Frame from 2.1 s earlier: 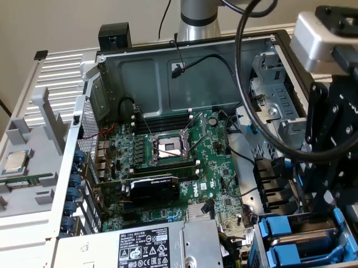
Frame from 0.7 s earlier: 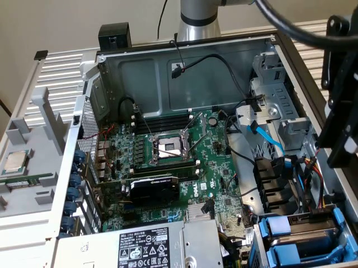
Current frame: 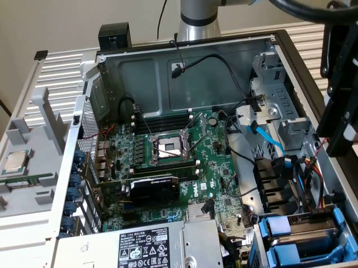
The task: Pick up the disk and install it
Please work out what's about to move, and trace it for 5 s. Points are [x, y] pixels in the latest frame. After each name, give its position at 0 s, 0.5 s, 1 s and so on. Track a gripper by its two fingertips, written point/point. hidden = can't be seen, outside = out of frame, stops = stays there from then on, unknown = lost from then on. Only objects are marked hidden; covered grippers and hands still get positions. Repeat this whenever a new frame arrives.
black Robotiq gripper: [323, 135]/[336, 155] [323, 135]/[336, 155] [321, 135]/[335, 155] [318, 135]/[331, 155] [314, 136]/[326, 156] [309, 136]/[321, 155] [303, 134]/[315, 152] [299, 132]/[310, 150] [296, 135]/[307, 153] [293, 138]/[303, 155] [290, 141]/[300, 158]

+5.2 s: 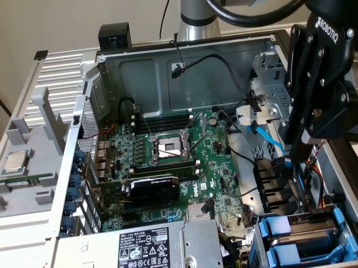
black Robotiq gripper: [289, 142]/[299, 159] [287, 144]/[297, 161] [285, 146]/[295, 163] [282, 149]/[291, 166] [280, 152]/[288, 169] [279, 155]/[286, 172] [279, 157]/[286, 174] [279, 158]/[285, 175] stops

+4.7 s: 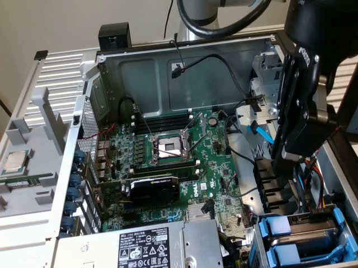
black Robotiq gripper: [277, 157]/[282, 173] [278, 159]/[283, 174] [278, 160]/[283, 175] [278, 162]/[283, 175] [278, 164]/[283, 175] [278, 166]/[282, 174] [278, 168]/[282, 174] [280, 168]/[284, 174] [282, 167]/[286, 174] [283, 167]/[287, 173] [285, 167]/[289, 174]

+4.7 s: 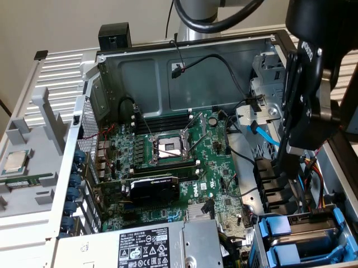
black Robotiq gripper: [284, 167]/[288, 173] [285, 168]/[289, 174] [286, 169]/[290, 175] [286, 169]/[290, 175] [286, 169]/[290, 175] [286, 169]/[290, 175] [286, 169]/[290, 176] [287, 172]/[291, 178] [290, 175]/[294, 181] [292, 177]/[296, 183] [294, 177]/[298, 184]

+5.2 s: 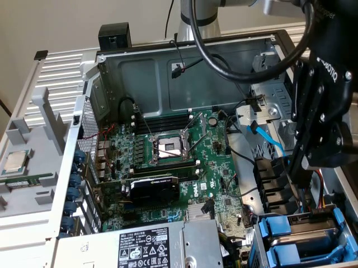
black Robotiq gripper: [295, 178]/[299, 184] [296, 178]/[301, 184] [298, 178]/[302, 184] [299, 181]/[304, 187] [300, 186]/[304, 193] [300, 191]/[304, 197] [300, 196]/[305, 202] [301, 200]/[305, 206] [302, 205]/[306, 211] [303, 208]/[307, 214] [303, 209]/[308, 216]

